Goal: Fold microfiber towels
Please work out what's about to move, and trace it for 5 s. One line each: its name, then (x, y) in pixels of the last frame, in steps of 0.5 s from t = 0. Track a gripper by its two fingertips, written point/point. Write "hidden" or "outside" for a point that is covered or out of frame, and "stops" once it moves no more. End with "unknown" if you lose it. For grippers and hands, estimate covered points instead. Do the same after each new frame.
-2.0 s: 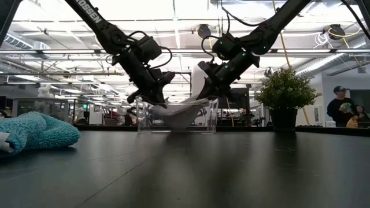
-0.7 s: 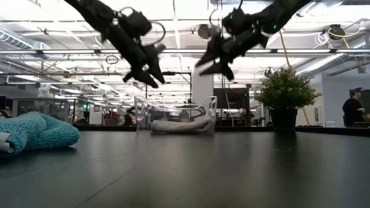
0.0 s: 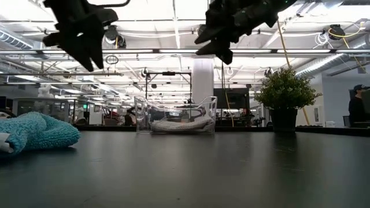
teal microfiber towel: (30, 133) (30, 133) (30, 133) (30, 133) (33, 129) (37, 124) (62, 104) (161, 76) (152, 77) (156, 83) (164, 83)
robot's left gripper: (92, 72)/(101, 70) (45, 89)/(52, 87) outside outside outside outside (116, 55)/(116, 55) (154, 7)/(154, 7) (157, 14)/(157, 13) (165, 15)/(165, 15) (173, 17)/(173, 17)
robot's right gripper: (196, 43)/(197, 53) (201, 43)/(202, 54) (201, 44)/(201, 55) (201, 44)/(201, 55) (200, 43)/(201, 55) (200, 43)/(201, 55) (199, 41)/(199, 51) (185, 18)/(185, 20) (174, 37)/(175, 43) (151, 48)/(154, 61) (150, 51)/(153, 64)

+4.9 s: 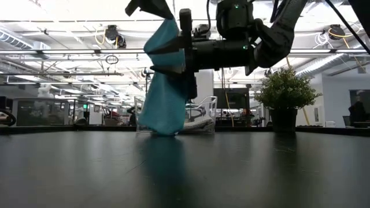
teal microfiber towel: (164, 82) (162, 85) (159, 89) (160, 89) (162, 87) (165, 85) (165, 86) (163, 88) (168, 83) (176, 77) (174, 72)
robot's left gripper: (172, 17)/(173, 17) (173, 18)/(174, 18) (170, 22)/(170, 22) (167, 25)/(167, 25) (171, 22)/(171, 22) (173, 20)/(173, 19) (173, 22)/(173, 22) (173, 23)/(173, 23) (183, 8)/(184, 8) (184, 8)/(184, 7) (173, 21)/(176, 18)
robot's right gripper: (149, 53)/(152, 66) (151, 40)/(152, 53) (150, 35)/(150, 37) (165, 27)/(165, 27) (169, 65)/(172, 74) (151, 51)/(154, 67) (150, 29)/(150, 46) (183, 12)/(184, 30) (188, 41)/(192, 50) (179, 44)/(179, 45) (174, 27)/(174, 27)

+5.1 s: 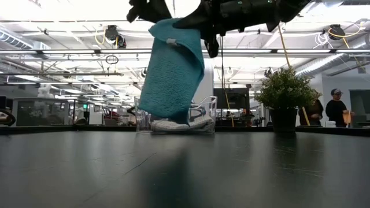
robot's left gripper: (169, 27)/(173, 23) (153, 42)/(158, 33) (143, 39)/(145, 25) (149, 32)/(152, 16) (147, 42)/(151, 24) (154, 40)/(157, 24) (155, 35)/(155, 34) (159, 34)/(159, 31) (161, 35)/(164, 23) (155, 24)/(157, 10) (155, 41)/(158, 29)

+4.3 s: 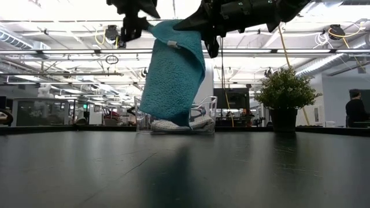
teal microfiber towel: (173, 72) (173, 72) (173, 72) (174, 73) (177, 77) (181, 81) (182, 83) (177, 73) (171, 64) (167, 58) (167, 58)
robot's left gripper: (157, 31)/(159, 18) (155, 33)/(158, 20) (154, 44)/(157, 33) (153, 47)/(155, 35) (166, 33)/(167, 26) (166, 35)/(166, 34) (167, 36)/(167, 36) (164, 38)/(166, 30) (159, 25)/(158, 6) (162, 25)/(162, 7) (161, 13)/outside
robot's right gripper: (175, 28)/(175, 28) (175, 28)/(175, 28) (175, 28)/(175, 28) (175, 28)/(175, 28) (175, 29)/(175, 29) (175, 29)/(175, 29) (178, 41)/(178, 41) (177, 36)/(177, 36) (173, 20)/(173, 20) (169, 6)/(169, 6) (170, 12)/(170, 12)

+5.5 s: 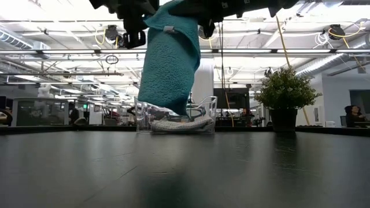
teal microfiber towel: (169, 59) (169, 61) (169, 59) (168, 57) (166, 56) (168, 55) (171, 57) (174, 65) (182, 72) (198, 73) (192, 73)
robot's left gripper: (155, 24)/(155, 14) (155, 16)/(155, 12) (156, 22)/(156, 11) (155, 25)/(155, 14) (156, 18)/(156, 6) (157, 18)/(156, 6) (163, 14)/(163, 13) (171, 18)/(171, 18) (174, 14)/(174, 14) (174, 7)/(174, 7) (185, 0)/outside
robot's right gripper: (170, 11)/(170, 11) (170, 15)/(170, 15) (170, 11)/(170, 11) (170, 10)/(170, 10) (169, 7)/(169, 7) (169, 8)/(169, 8) (169, 8)/(169, 8) (174, 27)/(174, 27) (180, 27)/(182, 31) (198, 31)/(200, 35) (199, 23)/(201, 30)

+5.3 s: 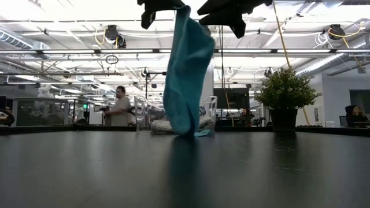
teal microfiber towel: (187, 73) (188, 77) (185, 79) (185, 79) (185, 80) (186, 83) (188, 71) (191, 56) (193, 67) (197, 78) (195, 81)
robot's left gripper: (185, 6)/(185, 6) (184, 7)/(184, 7) (182, 11)/(183, 10) (183, 9)/(184, 8) (183, 9)/(184, 8) (181, 12)/(182, 11) (166, 11)/(166, 10) outside (139, 5)/(139, 5) (146, 30)/(146, 30) (147, 28)/(147, 28)
robot's right gripper: (198, 13)/(200, 21) (213, 56)/(217, 62) (221, 48)/(224, 55) (217, 68)/(221, 74) (212, 69)/(219, 80) (213, 87)/(217, 91) (230, 41)/(230, 41) (227, 3)/(227, 3) (239, 23)/(239, 23) (238, 34)/(238, 34) (238, 39)/(238, 39)

